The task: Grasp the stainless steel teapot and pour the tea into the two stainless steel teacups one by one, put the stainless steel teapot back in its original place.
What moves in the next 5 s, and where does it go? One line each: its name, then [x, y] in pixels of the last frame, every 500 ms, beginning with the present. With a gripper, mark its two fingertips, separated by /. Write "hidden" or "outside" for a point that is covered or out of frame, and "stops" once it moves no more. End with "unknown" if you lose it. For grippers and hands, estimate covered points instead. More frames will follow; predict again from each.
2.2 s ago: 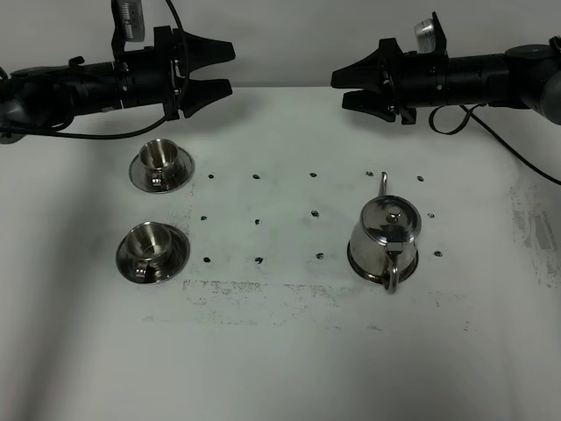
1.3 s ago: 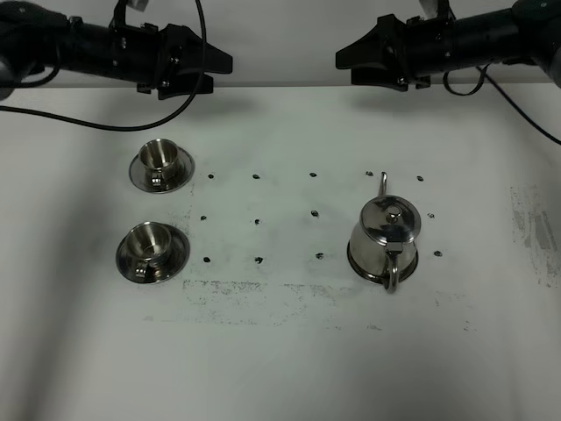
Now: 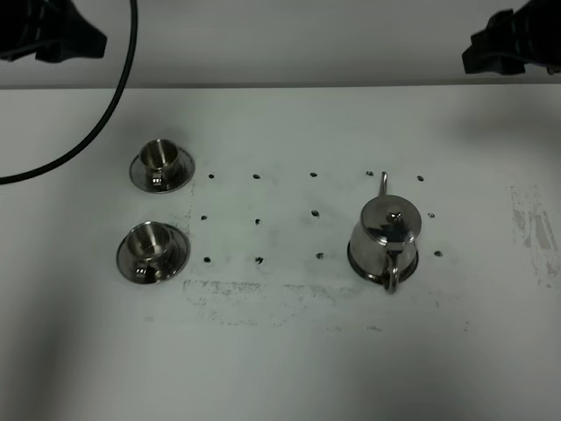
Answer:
left gripper: [105, 47]/[61, 54] [53, 131]/[37, 153] outside outside outside outside outside outside outside outside outside
right gripper: [465, 63]/[501, 69] [495, 86]/[531, 107] [494, 96]/[530, 118] [460, 111]/[500, 132] [416, 152]/[455, 166] [384, 190]/[421, 199] [382, 221]/[416, 229] [380, 251]/[411, 259] [379, 279]/[406, 284] [387, 294]/[405, 292] [407, 291]/[425, 287]

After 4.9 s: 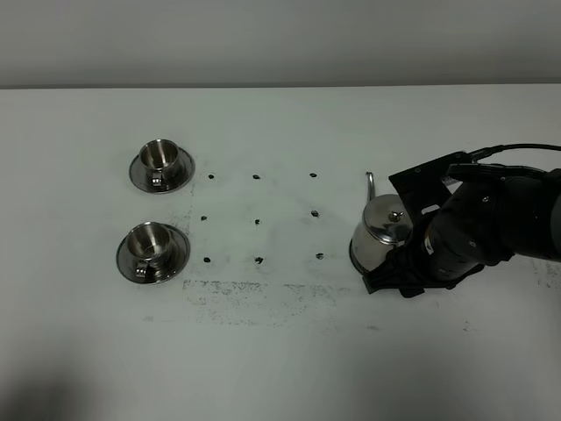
stainless steel teapot: [387, 234] [388, 233] [388, 233] [388, 231] [385, 222] [381, 213] [371, 202] [325, 181] [272, 159] [248, 132] [231, 119]
right gripper: [403, 290]/[421, 288] [414, 289]/[434, 286] [409, 275]/[432, 280] [405, 261]/[424, 264] [405, 252]/[420, 253] [404, 243]/[417, 243] [398, 231]/[407, 229] [359, 206]/[367, 201] [312, 176]/[318, 171] [287, 144]/[292, 139] [272, 126]/[275, 120]

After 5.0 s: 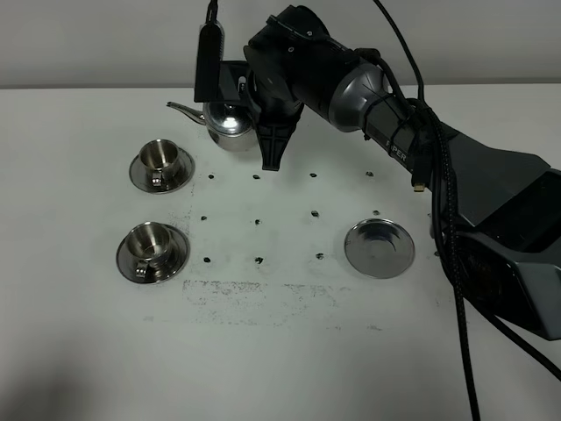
stainless steel teapot: [231, 119] [225, 111] [226, 108] [227, 105] [225, 106] [222, 110] [219, 114] [218, 115] [215, 114] [211, 110] [211, 106]
right gripper: [273, 127]/[276, 121] [266, 116]/[268, 108] [266, 109]/[267, 102] [265, 104]/[265, 97] [262, 103]/[261, 96] [258, 105]/[256, 98] [254, 106]/[251, 100] [252, 106]/[248, 100] [248, 104]/[245, 98] [244, 100]/[241, 94] [243, 96]/[240, 90]

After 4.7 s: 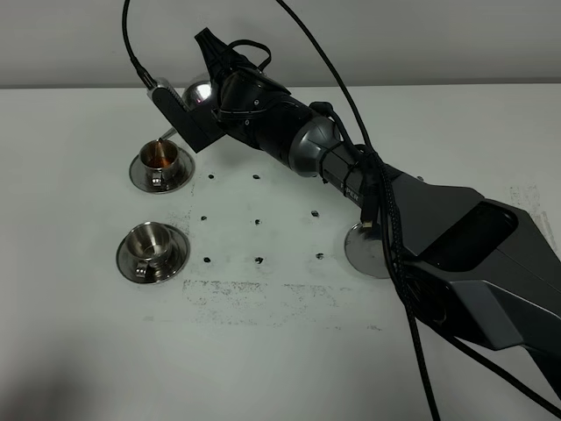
stainless steel teapot: [210, 108] [211, 105] [213, 102] [213, 100] [213, 98] [213, 96] [213, 96] [214, 102] [218, 107] [215, 120] [217, 146]
right gripper: [243, 97]/[239, 91] [243, 95]/[240, 89] [244, 92]/[240, 86] [244, 90]/[240, 84] [244, 89]/[240, 83] [244, 88]/[239, 82] [244, 88]/[240, 82] [247, 94]/[243, 88] [255, 103]/[253, 96] [259, 125]/[260, 118] [259, 162]/[264, 156]

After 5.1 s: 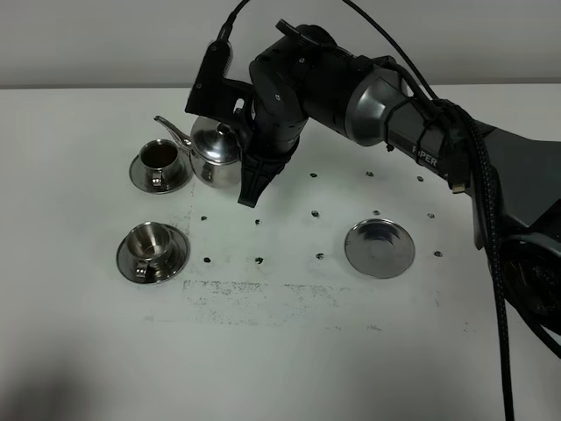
stainless steel teapot: [218, 151] [225, 171] [233, 192] [247, 216] [234, 204] [223, 207] [214, 196] [212, 194] [208, 193] [204, 190] [201, 188]
right gripper: [259, 168]/[265, 162] [266, 187]/[271, 181] [274, 206]/[279, 201] [293, 223]/[296, 217] [280, 204]/[281, 197] [266, 202]/[265, 195] [256, 189]/[254, 182] [252, 185]/[248, 179] [245, 180]/[240, 174] [239, 176]/[234, 169] [233, 172]/[228, 167]

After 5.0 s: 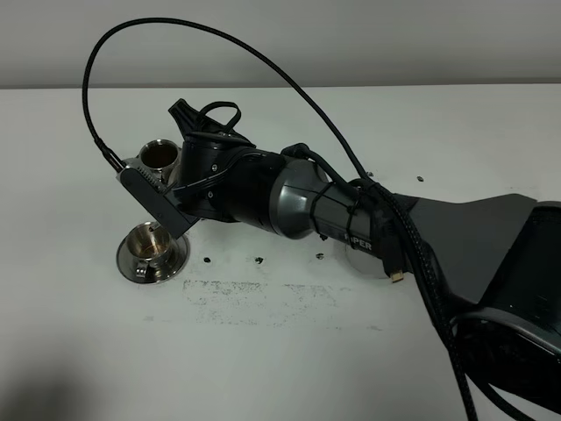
stainless steel teapot: [201, 188] [201, 190] [201, 191] [200, 191] [198, 189] [197, 188] [196, 187] [196, 185] [196, 184] [195, 183] [190, 180]
right gripper: [233, 172]/[228, 167] [232, 173]/[227, 168] [231, 174]/[226, 168] [229, 173]/[224, 168] [226, 171]/[221, 166] [224, 170]/[219, 165] [223, 168]/[217, 164] [223, 166]/[217, 162] [223, 165]/[218, 161] [225, 168]/[220, 163] [232, 174]/[229, 168]

